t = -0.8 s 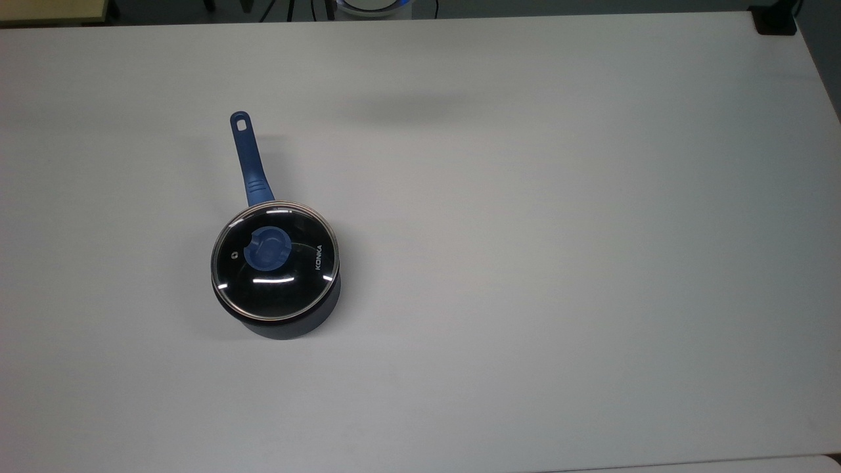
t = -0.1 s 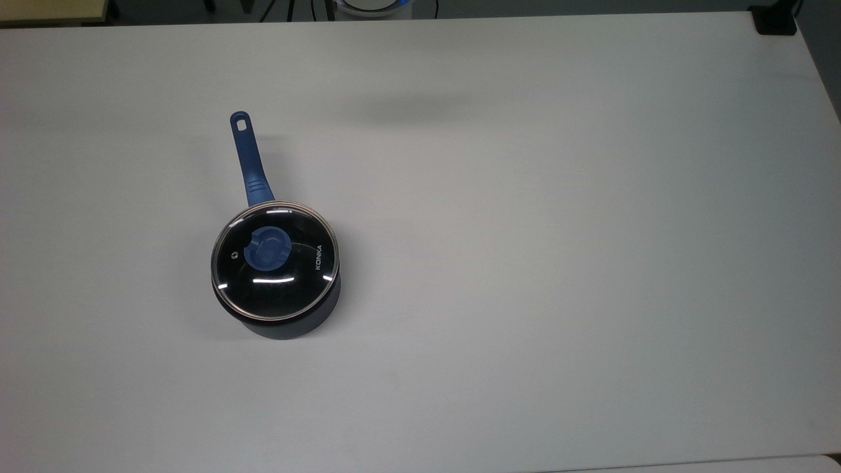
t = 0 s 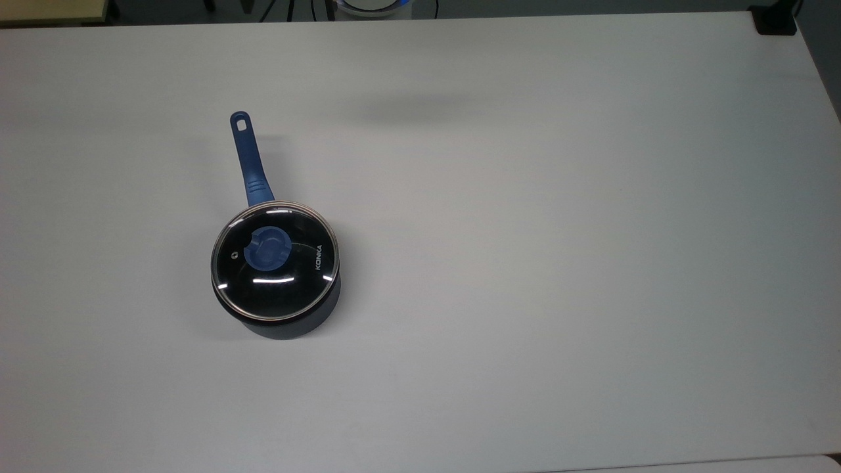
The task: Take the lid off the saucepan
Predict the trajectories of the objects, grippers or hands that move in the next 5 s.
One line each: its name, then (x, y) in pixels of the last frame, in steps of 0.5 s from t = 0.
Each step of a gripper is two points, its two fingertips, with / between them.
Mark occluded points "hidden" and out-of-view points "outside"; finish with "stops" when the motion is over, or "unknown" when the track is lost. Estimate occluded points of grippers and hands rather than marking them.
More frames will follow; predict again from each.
glass lid with blue knob: (275, 260) (275, 260) (275, 260) (275, 260) (275, 260) (275, 260) (275, 260) (271, 260) (260, 252) (302, 181) (358, 127)
gripper: (251, 10)/(327, 15) (250, 11)/(326, 16) (248, 63)/(320, 72) (221, 123)/(278, 155) (191, 203)/(247, 235) (212, 235)/(269, 264) (246, 238)/(302, 264) (256, 246)/(292, 263) (246, 242)/(281, 258) (261, 176)/(301, 189) (350, 112)/(390, 115)

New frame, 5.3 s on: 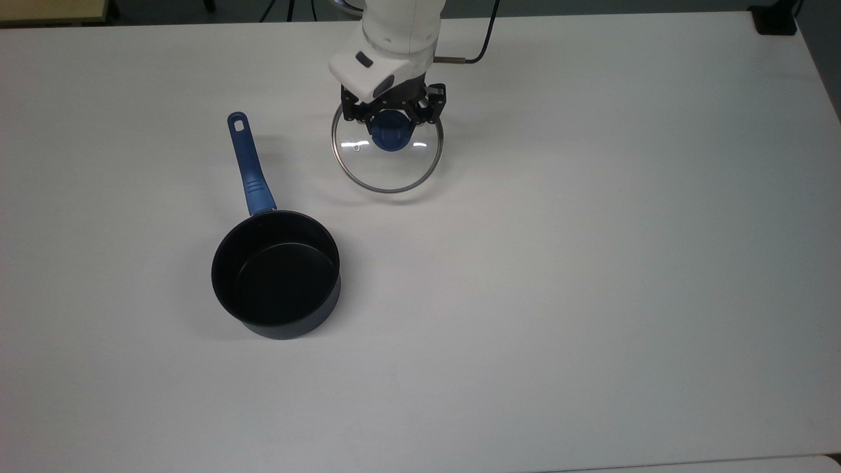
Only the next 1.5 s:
glass lid with blue knob: (388, 141) (377, 138) (370, 141) (369, 143)
gripper: (374, 133)/(409, 134) (363, 134)/(396, 132) (348, 132)/(398, 129) (313, 71)/(378, 78)

